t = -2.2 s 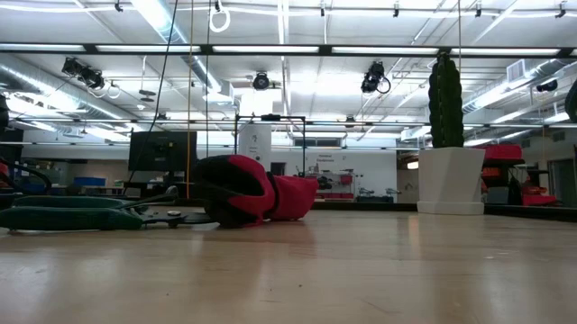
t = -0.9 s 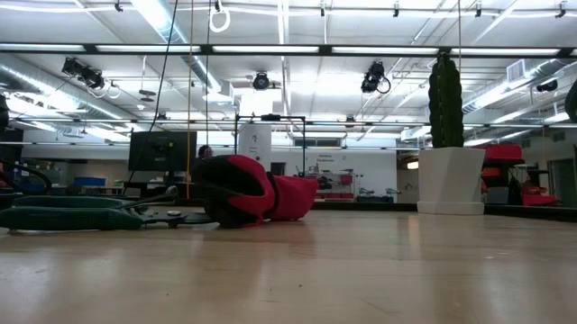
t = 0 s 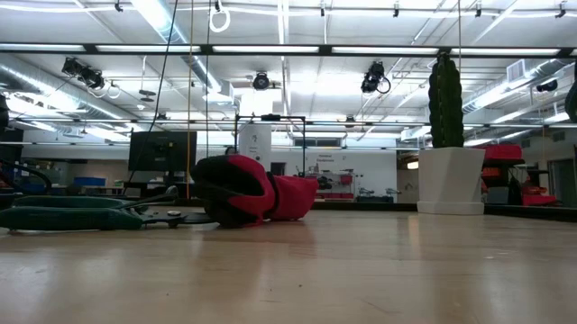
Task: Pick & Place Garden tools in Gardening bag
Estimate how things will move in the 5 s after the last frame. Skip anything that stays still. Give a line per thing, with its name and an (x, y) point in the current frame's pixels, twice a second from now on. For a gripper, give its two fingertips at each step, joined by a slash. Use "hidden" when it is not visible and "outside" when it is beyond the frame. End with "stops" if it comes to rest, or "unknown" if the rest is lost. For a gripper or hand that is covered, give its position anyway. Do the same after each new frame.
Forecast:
robot's left gripper: outside outside outside outside outside outside outside outside outside outside (183, 14)/(183, 13)
robot's right gripper: outside outside outside outside outside/(497, 2) (464, 19)/(442, 38) (429, 22)/(416, 40) (402, 4)/(392, 21) (395, 5)/(388, 21) (392, 11)/(386, 27) (390, 15)/(386, 29)

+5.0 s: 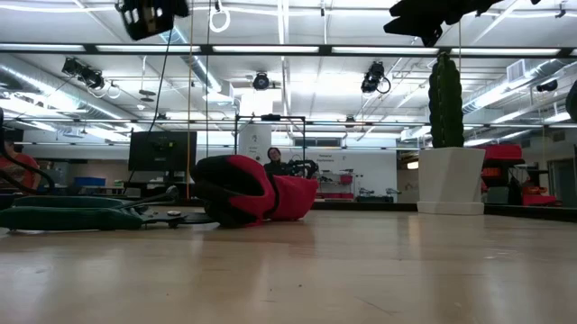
green-handled garden shears: (97, 212) (97, 212) (97, 212) (97, 212) (97, 212) (97, 212) (97, 212) (97, 212) (95, 212) (94, 212) (139, 159)
robot's left gripper: (183, 14)/(183, 13) (133, 70)/(131, 62) (102, 69)/(95, 34) (106, 101)/(97, 78) (85, 156)/(76, 144) (83, 190)/(75, 185) (71, 212)/(62, 211) (79, 212)/(71, 212) (65, 224)/(55, 226) (58, 225)/(53, 225) (28, 208)/(21, 206)
robot's right gripper: (390, 15)/(386, 29) (391, 16)/(386, 30) (389, 20)/(386, 33) (390, 21)/(386, 34) (388, 32)/(385, 44) stops

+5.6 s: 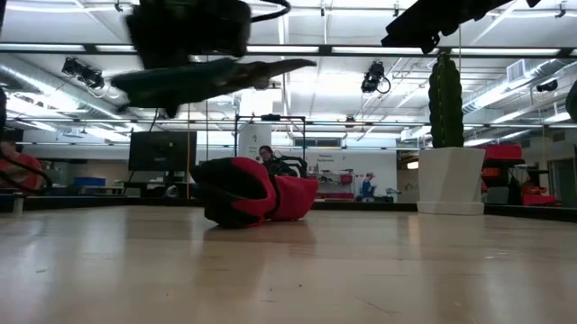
green-handled garden shears: (207, 80) (276, 67) (303, 57) (316, 44) (325, 29) (321, 50) (329, 24) (334, 7) (334, 4) stops
robot's left gripper: (167, 114)/(165, 106) (259, 94)/(261, 87) (302, 74)/(305, 67) (314, 54)/(317, 47) (323, 47)/(326, 40) (320, 64)/(323, 58) (331, 40)/(333, 34) (340, 17)/(342, 9) (342, 9)/(343, 1) (342, 1)/outside outside
robot's right gripper: (387, 32)/(383, 43) (384, 31)/(381, 40) (378, 34)/(379, 33) (377, 29)/(377, 20) (373, 13)/(375, 1) (374, 15)/(375, 1) (372, 12)/outside (351, 12)/outside (344, 3)/outside outside outside

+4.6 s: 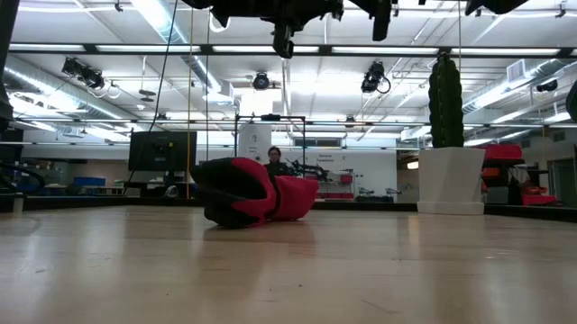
green-handled garden shears: (335, 3) (336, 3) (336, 3) (335, 3) (336, 3) (338, 4) (340, 5) (340, 7) (336, 14) (338, 14) (351, 6)
robot's left gripper: outside outside outside outside (343, 6)/outside (332, 6)/outside (313, 17)/(316, 1) (280, 14)/outside (283, 1)/outside outside outside
robot's right gripper: outside outside outside outside outside outside outside outside (331, 2)/outside (329, 4)/(329, 3) outside

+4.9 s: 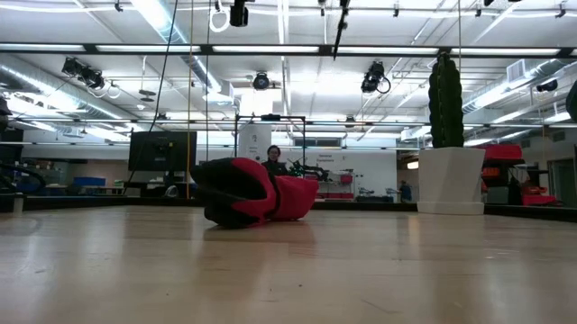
green-handled garden shears: (343, 7) (380, 3) hidden hidden hidden hidden hidden hidden hidden hidden hidden

